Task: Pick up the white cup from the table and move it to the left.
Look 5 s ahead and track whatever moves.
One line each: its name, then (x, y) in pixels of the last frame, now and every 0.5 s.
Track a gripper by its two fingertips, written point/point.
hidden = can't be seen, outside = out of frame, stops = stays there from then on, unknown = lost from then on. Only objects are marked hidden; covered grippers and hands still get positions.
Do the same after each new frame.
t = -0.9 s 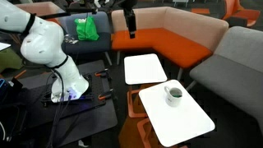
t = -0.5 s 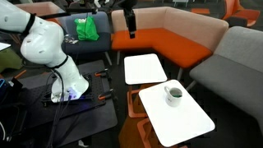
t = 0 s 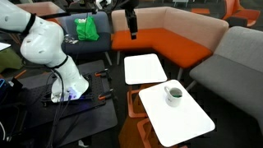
gripper: (135, 39)/(132, 28) (159, 59)/(156, 48) (175, 73)/(171, 63) (180, 78)/(175, 68) (180, 78)/(175, 68) (178, 81)/(174, 71) (179, 88)/(177, 78) (182, 92)/(180, 83) (182, 92)/(181, 83) (183, 90)/(183, 81) (179, 93)/(178, 83)

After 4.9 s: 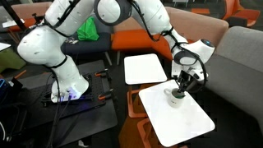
white mug: (175, 98) (176, 98) (178, 97) (178, 94) (174, 86) (173, 76) (170, 71) (166, 67) (159, 63) (154, 62) (150, 60)
gripper: (179, 92)/(179, 83) (178, 94)/(177, 87) (179, 93)/(179, 91) (179, 90)/(179, 89) (174, 82)/(174, 81) (171, 73)/(170, 72) (168, 67)/(168, 67) (165, 63)/(165, 63) (157, 60)/(157, 60) (150, 60)/(149, 59) (148, 58)/(147, 57)

